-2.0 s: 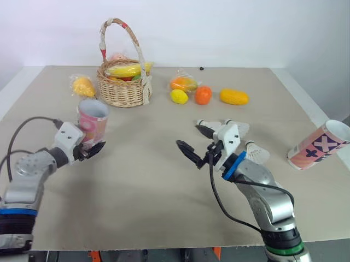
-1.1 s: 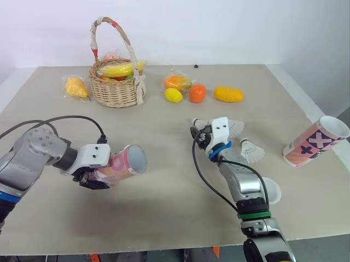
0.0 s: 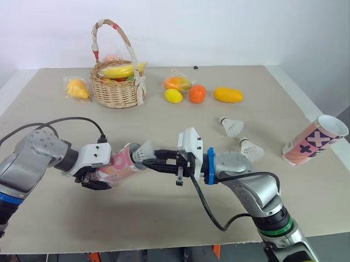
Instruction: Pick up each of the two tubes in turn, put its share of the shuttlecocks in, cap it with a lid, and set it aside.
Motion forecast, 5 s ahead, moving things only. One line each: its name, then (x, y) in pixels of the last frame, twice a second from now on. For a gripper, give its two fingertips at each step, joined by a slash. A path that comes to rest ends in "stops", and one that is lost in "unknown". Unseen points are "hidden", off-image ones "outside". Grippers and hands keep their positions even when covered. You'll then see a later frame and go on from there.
pink patterned tube: (119, 165) (122, 163) (125, 162) (127, 161) (127, 161) (129, 161) (131, 161) (132, 161) stops
white shuttlecock: (254, 151) (254, 151) (254, 151) (255, 151) (260, 143) (182, 143) (151, 147) hidden hidden hidden hidden
white shuttlecock: (235, 128) (235, 128) (235, 128) (235, 128) (235, 128) (235, 128) (235, 128) (235, 128) (234, 126) (209, 129) (167, 136)
left gripper: (112, 188)/(110, 164) (115, 187)/(113, 163) (118, 186)/(115, 162) (119, 185)/(116, 162) (120, 185)/(116, 162) (123, 185)/(119, 162) (125, 185)/(121, 161) (125, 184)/(122, 161) stops
right gripper: (142, 162)/(149, 153) (202, 161)/(222, 155) (234, 158)/(253, 155) (247, 154)/(256, 153) (251, 145)/(259, 145) (180, 151)/(189, 149) (169, 148)/(183, 140) (209, 134)/(229, 126) (224, 128)/(235, 125) (204, 132)/(211, 129) (167, 142)/(175, 138)

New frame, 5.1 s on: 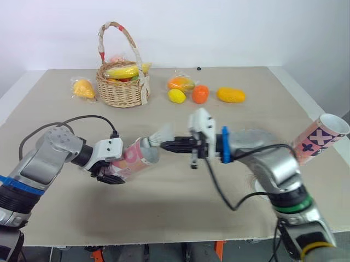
pink patterned tube: (132, 158) (133, 158) (133, 158) (133, 158) (167, 129) (171, 146) (172, 150) (173, 149) (174, 149) stops
white shuttlecock: (159, 137) (149, 151) hidden (144, 152) (171, 117) (172, 135) (173, 140) (174, 140) (176, 139) (178, 140) hidden
round white lid: (271, 190) (271, 190) (271, 190) (271, 190) (271, 190) (271, 190) (270, 189) (252, 162) (210, 114) (180, 127) (179, 131)
left gripper: (126, 182)/(122, 158) (127, 182)/(124, 158) (127, 182)/(124, 158) (129, 182)/(124, 158) (177, 154)/(161, 139) (183, 162)/(165, 151) (185, 165)/(167, 155) (186, 165)/(167, 155) (187, 165)/(168, 155) stops
right gripper: (160, 145)/(168, 140) (156, 148)/(157, 136) (134, 154)/(134, 150) (165, 141)/(166, 138) (244, 164)/(252, 144) (262, 177)/(271, 157) (266, 183)/(273, 169) (248, 153)/(251, 148) (206, 101)/(208, 96) (175, 114)/(176, 109) (175, 120)/(176, 115)

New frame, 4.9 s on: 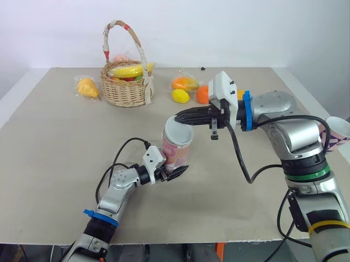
right gripper: (174, 119)/(176, 115) (176, 122)/(177, 118) (176, 125)/(178, 122) (175, 127)/(176, 123) (174, 126)/(175, 122) (175, 125)/(175, 121) (176, 125)/(176, 121) (176, 125)/(176, 121) (176, 125)/(176, 122) (175, 125)/(175, 121) (177, 127)/(175, 113)

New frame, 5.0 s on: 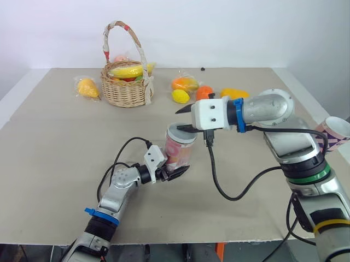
pink patterned tube: (179, 148) (180, 148) (180, 148) (181, 148) (181, 149) (181, 149) (181, 150) (178, 151) (177, 153) (182, 153) (198, 149)
round white lid: (182, 133) (182, 133) (183, 133) (183, 133) (183, 133) (183, 134) (183, 135) (180, 136) (178, 139) (184, 139) (201, 135)
left gripper: (190, 165)/(172, 154) (191, 166)/(172, 154) (191, 166)/(173, 154) (192, 166)/(173, 154) (192, 166)/(173, 155) (192, 166)/(173, 155) (192, 166)/(173, 155) (186, 171)/(172, 155) (176, 179)/(169, 156) (173, 180)/(166, 157) (170, 177)/(163, 154)
right gripper: (177, 127)/(175, 113) (176, 121)/(175, 94) (176, 116)/(176, 86) (175, 121)/(175, 117) (173, 135)/(171, 131) (174, 137)/(173, 133) (175, 137)/(175, 132) (189, 144)/(191, 130) (201, 160)/(209, 136) (183, 165)/(197, 147) (180, 166)/(199, 153)

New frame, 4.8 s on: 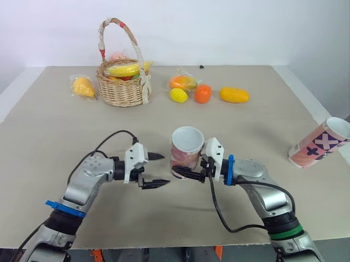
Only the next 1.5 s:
pink patterned tube: (186, 153) (215, 144) (245, 135) (269, 128)
round white lid: (188, 139) (222, 130) (256, 120) (283, 113)
left gripper: (171, 181)/(165, 157) (170, 171)/(161, 150) (170, 161)/(158, 142) (170, 153)/(155, 136)
right gripper: (172, 168)/(190, 153) (192, 164)/(212, 153) (212, 160)/(233, 152) (227, 156)/(250, 152)

